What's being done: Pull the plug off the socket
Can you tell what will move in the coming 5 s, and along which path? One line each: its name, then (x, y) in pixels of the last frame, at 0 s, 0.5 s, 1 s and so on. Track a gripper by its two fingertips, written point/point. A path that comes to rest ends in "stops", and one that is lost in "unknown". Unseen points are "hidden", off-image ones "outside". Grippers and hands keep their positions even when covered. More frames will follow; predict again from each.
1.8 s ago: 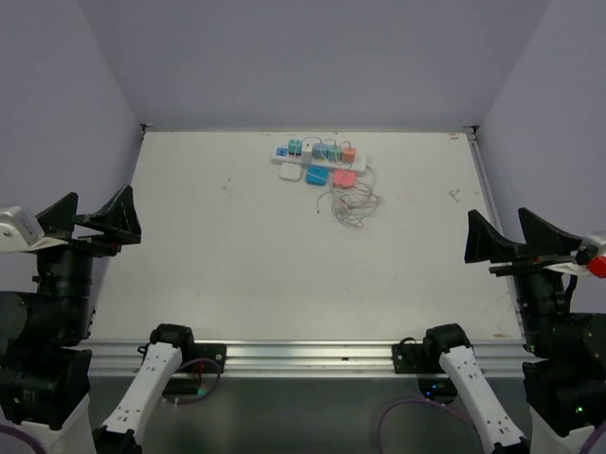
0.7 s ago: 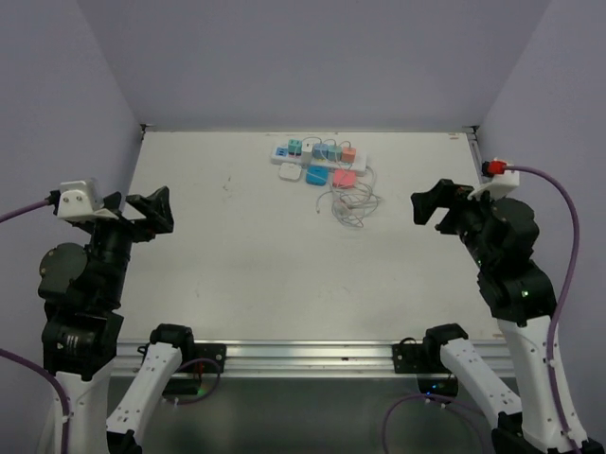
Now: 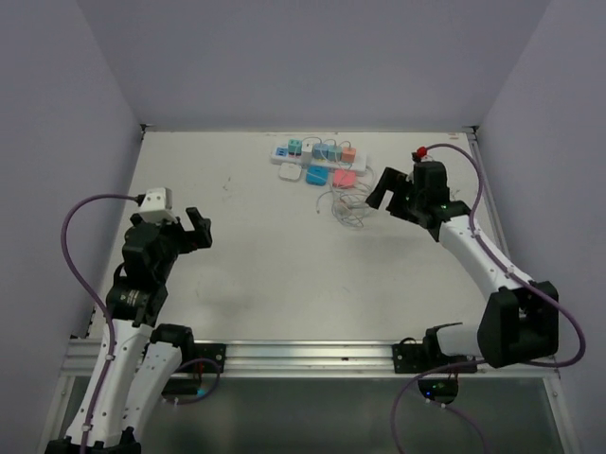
white power strip: (318, 159) (318, 159) (318, 159) (318, 159) (321, 162) (323, 177) (321, 193) (320, 197) stops
pink plug: (344, 178) (344, 178) (344, 178) (344, 178) (334, 185) (314, 203) (305, 221) stops
blue plug: (317, 175) (317, 175) (317, 175) (317, 175) (311, 175) (304, 183) (300, 197) stops
tangled white cables: (352, 202) (352, 202) (352, 202) (351, 203) (336, 216) (309, 247) (293, 267) stops
robot's left gripper: (174, 223)/(209, 219) (173, 223)/(208, 218) (172, 222)/(207, 218) (173, 222)/(208, 218) (172, 222)/(207, 217) (172, 222)/(207, 217) (174, 223)/(209, 218) (175, 224)/(210, 219) (176, 224)/(210, 219) (176, 224)/(211, 219) (186, 227)/(219, 222)
robot's right gripper: (368, 200)/(395, 210) (372, 180)/(393, 189) (365, 181)/(381, 189) (363, 185)/(370, 190) (361, 199)/(362, 199) (332, 241)/(332, 241) (317, 265)/(322, 266) (327, 243)/(351, 243) (323, 238)/(351, 231) (320, 237)/(348, 229) (322, 234)/(346, 228)

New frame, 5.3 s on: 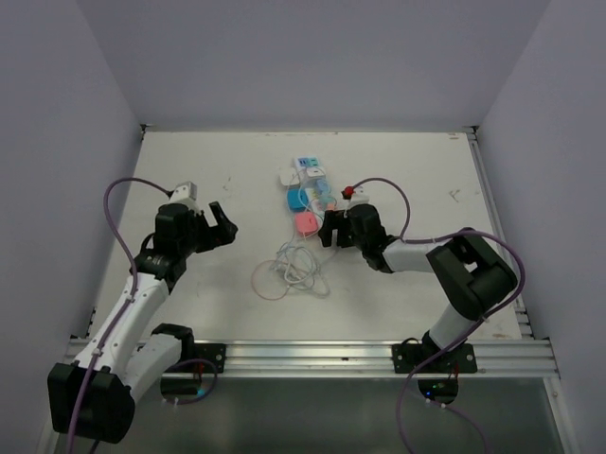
white power strip: (316, 198) (304, 201) (302, 202) (300, 202) (300, 202) (300, 202) (299, 202) (299, 202) (299, 202) (303, 200) (309, 197)
pink plug: (306, 222) (296, 228) (295, 229) (294, 229) (294, 228) (294, 228) (294, 228) (292, 228) (288, 229) (273, 232) (243, 226)
blue plug: (297, 199) (285, 205) (284, 206) (281, 206) (279, 205) (279, 205) (279, 205) (278, 205) (278, 204) (283, 201) (290, 198)
white plug: (289, 178) (273, 184) (271, 184) (269, 184) (268, 184) (268, 184) (267, 184) (267, 184) (267, 183) (274, 179) (282, 176)
robot's left gripper: (207, 235)/(236, 228) (241, 240)/(263, 229) (254, 235)/(271, 224) (262, 226)/(278, 217) (272, 228)/(286, 219) (282, 237)/(295, 228) (284, 239)/(295, 230) (290, 234)/(294, 230) (287, 235)/(290, 232) (282, 240)/(284, 237) (245, 230)/(247, 227)
robot's right gripper: (320, 234)/(343, 230) (311, 239)/(332, 236) (310, 239)/(331, 236) (309, 239)/(329, 235) (308, 239)/(329, 234) (308, 239)/(329, 234) (307, 238)/(328, 234) (307, 238)/(328, 234) (305, 239)/(326, 235) (313, 233)/(335, 231) (314, 232)/(337, 231)

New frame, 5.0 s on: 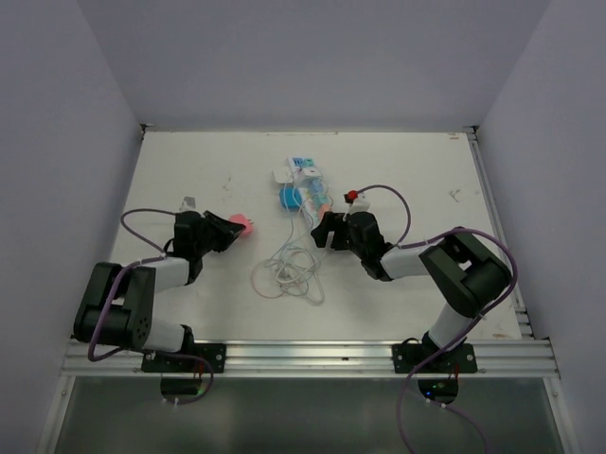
pink plug: (241, 225) (230, 218) (227, 218) (227, 217) (227, 217) hidden hidden hidden hidden (227, 217) (227, 217)
blue plug: (291, 198) (291, 198) (290, 198) (287, 201) (285, 204) (283, 205) (281, 204) (278, 206) (268, 213) (248, 232) (239, 246)
white plug: (282, 176) (282, 176) (280, 177) (276, 179) (273, 182) (271, 182) (270, 183) (272, 182) (277, 179) (285, 176) (287, 177)
robot's left gripper: (241, 230)/(243, 226) (223, 223)/(233, 207) (210, 227)/(226, 207) (239, 227)/(256, 212) (263, 216)/(278, 203) (273, 214)/(283, 204) (283, 205)/(285, 202) (281, 210)/(283, 207) (271, 214)/(273, 211) (246, 237)/(249, 233) (231, 251)/(242, 238)

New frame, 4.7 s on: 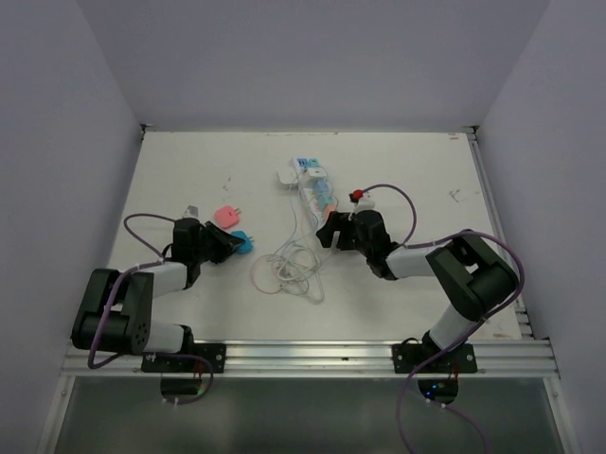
white power strip: (315, 196) (315, 197) (310, 198) (306, 200) (303, 200) (300, 200) (295, 203) (304, 199) (309, 197) stops
white plug: (287, 177) (287, 178) (280, 180) (275, 182) (272, 183) (268, 184) (262, 191) (254, 197) (223, 197) (205, 197) (205, 197)
robot's left gripper: (240, 244)/(243, 240) (224, 253)/(241, 234) (219, 222)/(238, 204) (254, 203)/(270, 188) (268, 190)/(277, 180) (273, 186)/(276, 183) (267, 191)/(268, 188) (261, 196)/(262, 192) (218, 199)/(219, 195) (208, 200)/(211, 191) (197, 206)/(209, 184)
robot's right gripper: (319, 233)/(342, 232) (320, 234)/(343, 233) (318, 237)/(340, 234) (314, 237)/(335, 234) (312, 236)/(333, 233) (311, 236)/(331, 232) (309, 238)/(329, 233) (313, 233)/(334, 232) stops

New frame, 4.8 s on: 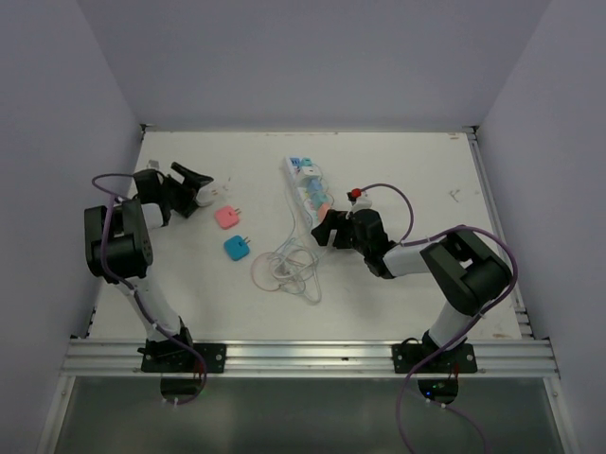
white power strip: (309, 197) (312, 197) (316, 204) (320, 214) (326, 221) (330, 226) (331, 228) stops
robot's left gripper: (201, 201)/(211, 180) (187, 216)/(201, 192) (210, 230)/(230, 212) (219, 244)/(239, 230) (219, 250)/(240, 237) (230, 251)/(251, 239) (259, 258)/(283, 249) (297, 264)/(325, 263) (303, 271)/(329, 270) (287, 267)/(311, 263) (285, 263)/(309, 259)
robot's right gripper: (315, 232)/(336, 231) (317, 233)/(338, 233) (319, 242)/(341, 242) (318, 254)/(343, 254) (325, 263)/(350, 262) (328, 267)/(356, 265) (327, 264)/(356, 262) (356, 263)/(383, 265) (352, 273)/(379, 272) (342, 273)/(370, 270) (334, 274)/(358, 271)

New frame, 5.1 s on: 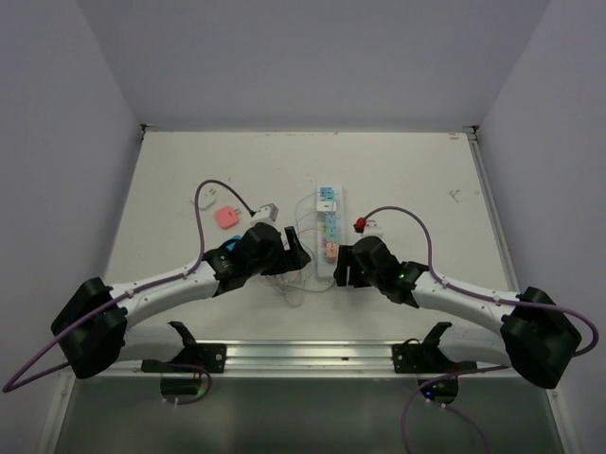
white power strip: (330, 232) (330, 232) (330, 232) (330, 232) (332, 235) (322, 238) (315, 239) stops
robot's left gripper: (285, 262)/(309, 258) (285, 264)/(309, 260) (281, 263)/(305, 257) (274, 259)/(298, 254) (274, 261)/(299, 255) (278, 257)/(303, 252) (296, 266)/(316, 261) (304, 268)/(314, 264) (309, 272)/(317, 268) (316, 268)/(324, 263) (306, 264)/(318, 256)
robot's right gripper: (335, 274)/(355, 272) (331, 276)/(355, 276) (318, 270)/(347, 269) (315, 271)/(345, 268) (318, 275)/(345, 273) (318, 283)/(343, 280) (312, 285)/(335, 281) stops

